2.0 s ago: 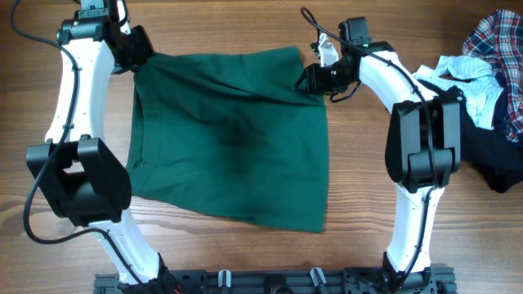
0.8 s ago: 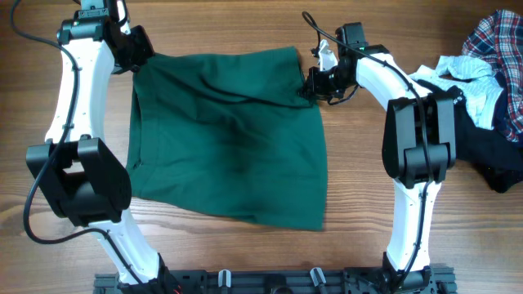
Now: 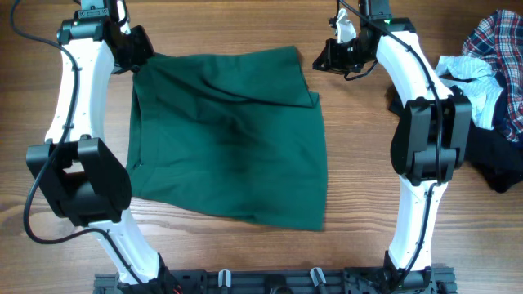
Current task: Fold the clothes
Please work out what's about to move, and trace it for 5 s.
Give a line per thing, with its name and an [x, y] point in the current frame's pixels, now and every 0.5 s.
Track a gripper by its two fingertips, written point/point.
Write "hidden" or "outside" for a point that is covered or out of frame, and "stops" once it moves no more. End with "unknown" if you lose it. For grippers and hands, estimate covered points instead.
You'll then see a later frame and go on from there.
robot's right gripper: [314, 66]/[316, 66] [293, 56]/[306, 55] [291, 66]/[302, 64] [290, 66]/[302, 64] [289, 68]/[297, 68] [290, 70]/[295, 69] [307, 62]/[308, 62] [305, 45]/[316, 44] [289, 58]/[299, 57] [285, 60]/[294, 58] [281, 62]/[281, 62]

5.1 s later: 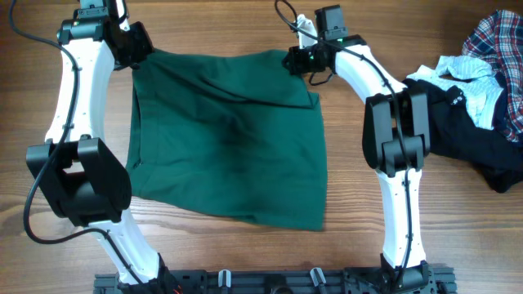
green shorts: [231, 135] [235, 130] [235, 137] [234, 146] [237, 157] [238, 156] [239, 160] [239, 173] [238, 175] [238, 174] [230, 178]
robot's left gripper: [142, 50]/[143, 50] [143, 51]/[143, 51] [131, 45]/[131, 45] [137, 87]/[137, 87] [139, 122]/[140, 122] [137, 114]/[137, 114] [128, 127]/[128, 126] [144, 157]/[144, 156] [134, 162]/[134, 162] [142, 176]/[142, 176] [133, 190]/[154, 179]
robot's right gripper: [286, 63]/[286, 63] [306, 43]/[306, 43] [313, 57]/[313, 57] [320, 91]/[320, 91] [322, 103]/[322, 103] [337, 95]/[337, 95] [341, 109]/[341, 109] [337, 146]/[338, 146] [330, 169]/[330, 169] stops

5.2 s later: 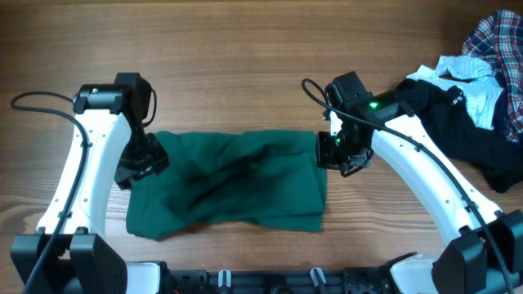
green shorts: [226, 180] [226, 180] [226, 180] [226, 180] [226, 178] [227, 164] [231, 143] [228, 141] [222, 138] [218, 137] [217, 136]
robot's left gripper: [133, 185]/[156, 174] [144, 150]/[164, 137] [152, 148]/[156, 146] [172, 160]/[172, 160] [178, 165]/[178, 165] [182, 135]/[182, 135] [186, 102]/[186, 102] [185, 95]/[187, 94] [160, 65]/[188, 55] [93, 51]/[130, 34] [90, 57]/[130, 39]
robot's right gripper: [324, 165]/[324, 165] [298, 136]/[312, 136] [299, 140]/[299, 140] [295, 151]/[296, 151] [284, 159]/[284, 159] [279, 142]/[279, 142] [307, 100]/[307, 100] [305, 92]/[305, 92] [294, 122]/[294, 122] [282, 158]/[282, 158] [277, 154]/[278, 154]

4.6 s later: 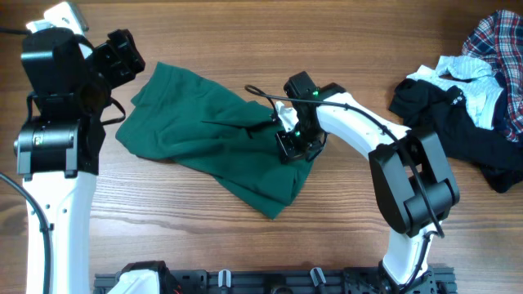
green shorts: [217, 136] [217, 136] [217, 135] [235, 120] [261, 106] [270, 104] stops
robot's left gripper: [90, 51]/[128, 35] [90, 57]/[131, 40] [91, 59]/[132, 41] [99, 60]/[139, 42] [100, 60]/[140, 42] [129, 56]/[130, 55] [173, 84]/[173, 84] [201, 91]/[201, 91] [201, 96]/[201, 96] [188, 125]/[194, 123] [176, 136]/[189, 131]
robot's right gripper: [283, 161]/[283, 161] [275, 151]/[276, 151] [270, 144]/[272, 144] [291, 114]/[292, 114] [317, 87]/[319, 87] [308, 77]/[334, 77] [310, 79]/[346, 82] [324, 80]/[355, 81] [330, 83]/[363, 85] stops

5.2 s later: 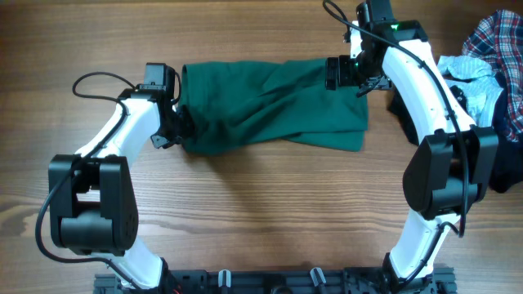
robot's left gripper: [177, 138]/[190, 133] [189, 138]/[200, 133] [199, 127]/[199, 127] [196, 56]/[196, 56] [190, 66]/[190, 66] [173, 77]/[179, 76] [180, 82]/[198, 78] [201, 83]/[212, 82] [201, 83]/[209, 82] stops
robot's right gripper: [328, 84]/[365, 84] [328, 84]/[365, 84] [328, 83]/[365, 83] [328, 83]/[365, 83] [327, 83]/[365, 83] [327, 82]/[365, 82] [327, 80]/[364, 80] [327, 74]/[357, 74] [331, 79]/[347, 78] [333, 90]/[334, 90] [342, 95]/[342, 95]

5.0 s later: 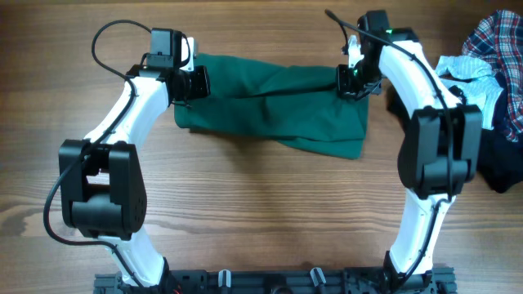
robot's left gripper: [200, 85]/[208, 84] [200, 85]/[207, 84] [198, 85]/[206, 84] [195, 86]/[203, 85] [193, 91]/[201, 90] [196, 105]/[202, 104] [195, 126]/[202, 125] [196, 131]/[201, 130] [196, 132]/[196, 132] stops
robot's right gripper: [342, 95]/[342, 95] [353, 104]/[356, 105] [360, 128]/[360, 128] [340, 145]/[364, 151] [337, 135]/[361, 140] [329, 87]/[361, 93] [327, 97]/[358, 102] [333, 86]/[342, 87] [322, 113]/[322, 113] [316, 137]/[316, 137] [321, 157]/[321, 157]

